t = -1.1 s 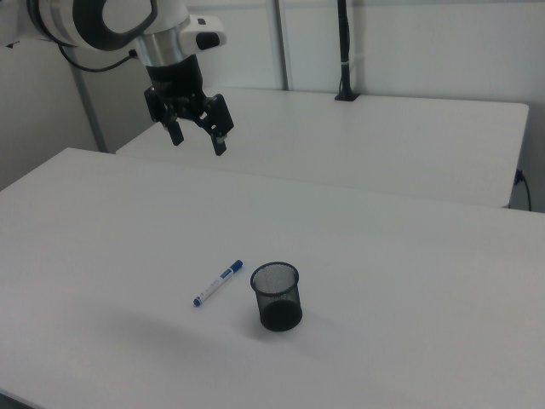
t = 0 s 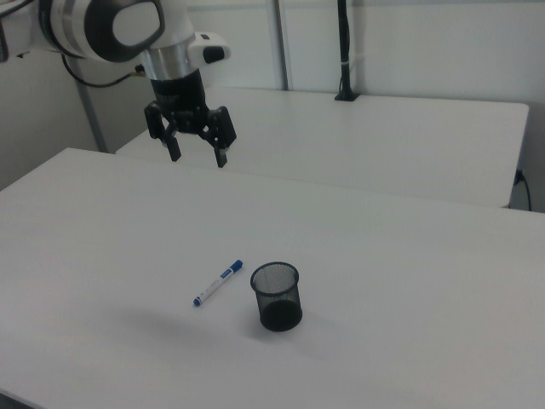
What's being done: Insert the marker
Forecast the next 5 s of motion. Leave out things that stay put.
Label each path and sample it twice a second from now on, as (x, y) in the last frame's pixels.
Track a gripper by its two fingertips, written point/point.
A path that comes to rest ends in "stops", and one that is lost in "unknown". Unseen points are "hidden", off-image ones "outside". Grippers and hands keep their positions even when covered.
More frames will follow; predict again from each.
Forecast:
blue and white marker: (218, 284) (218, 284) (218, 283) (218, 283) (220, 273) (231, 227) (250, 225) (272, 239) (287, 255) (280, 281) (278, 287)
gripper: (222, 164)/(180, 159) (243, 189)/(205, 185) (246, 239)/(214, 232) (249, 272)/(226, 265) (245, 264)/(240, 262) (260, 207)/(254, 205) (278, 194)/(271, 192) (304, 205)/(297, 204) (305, 220)/(298, 218) (305, 228)/(294, 225) (309, 198)/(275, 188)

